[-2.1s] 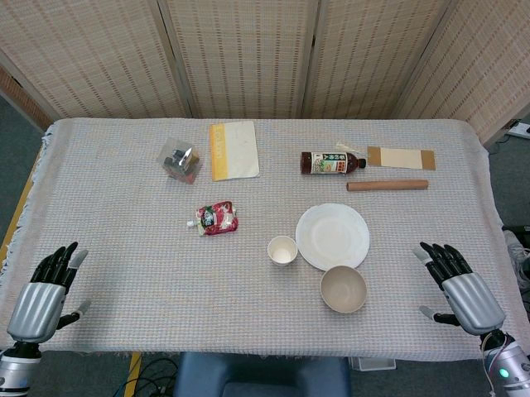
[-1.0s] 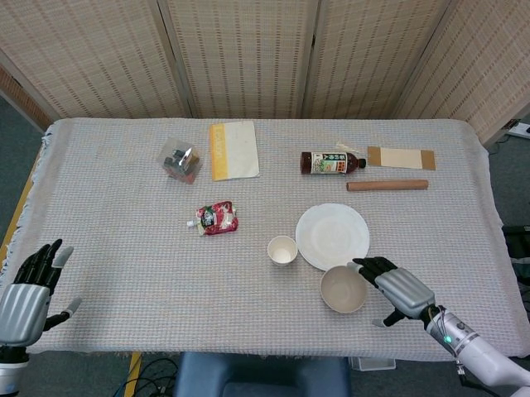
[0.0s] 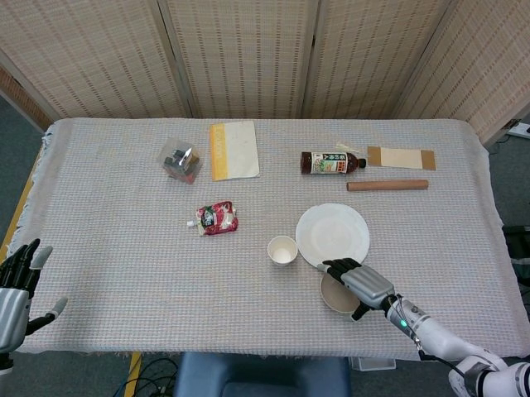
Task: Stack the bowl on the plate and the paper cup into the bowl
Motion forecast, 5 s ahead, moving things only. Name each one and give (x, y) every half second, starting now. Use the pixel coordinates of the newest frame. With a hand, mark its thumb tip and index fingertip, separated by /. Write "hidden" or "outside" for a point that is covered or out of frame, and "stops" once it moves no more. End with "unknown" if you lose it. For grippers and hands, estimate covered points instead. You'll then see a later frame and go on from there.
beige bowl: (344, 289) (345, 284) (346, 265) (341, 246) (339, 233) stops
left robot hand: (65, 299)/(51, 247) (66, 299)/(51, 247) (67, 298)/(52, 247) (63, 297)/(48, 245) (60, 296)/(44, 245) stops
right robot hand: (347, 318)/(318, 265) (348, 311)/(320, 257) (348, 292)/(324, 236) (337, 271)/(321, 217) (333, 255)/(321, 204) (331, 254)/(320, 205) (330, 255)/(319, 206) (331, 254)/(320, 205) (333, 254)/(321, 204) (338, 256)/(324, 203) (314, 263)/(294, 209)

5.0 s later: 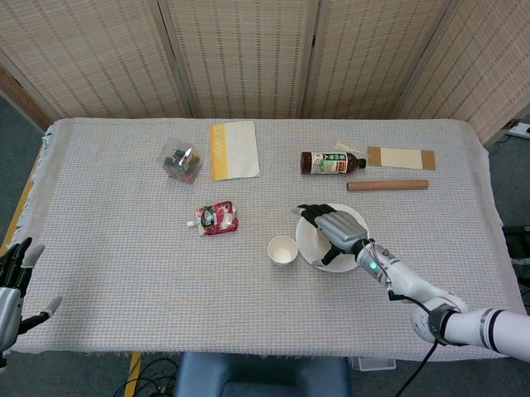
white paper cup: (282, 251) (282, 251) (281, 250) (286, 242) (313, 224) (342, 220) (351, 227) (343, 227) stops
left robot hand: (60, 298)/(43, 246) (48, 299)/(25, 246) (46, 299)/(23, 248) (47, 300)/(23, 248) (54, 299)/(34, 247) (62, 297)/(46, 246) stops
right robot hand: (312, 263)/(292, 209) (291, 273)/(264, 224) (288, 268)/(268, 227) (291, 258)/(278, 221) (317, 241)/(307, 201) (346, 237)/(337, 196) (355, 243)/(344, 204) (346, 243)/(337, 205) (345, 242)/(336, 205) (351, 242)/(340, 199) (361, 241)/(347, 188)

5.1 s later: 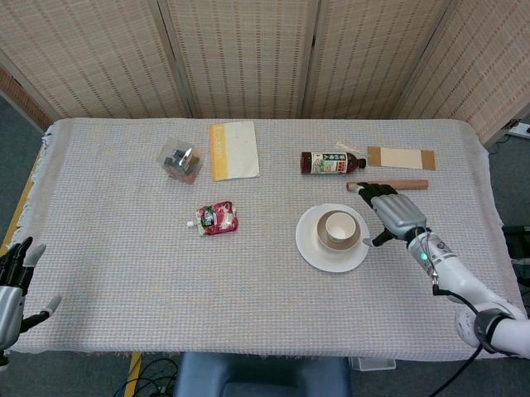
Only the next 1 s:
left robot hand: (60, 296)/(45, 246) (76, 295)/(66, 244) (81, 294)/(72, 245)
right robot hand: (364, 241)/(349, 186) (429, 269)/(430, 210) (449, 289)/(456, 231)

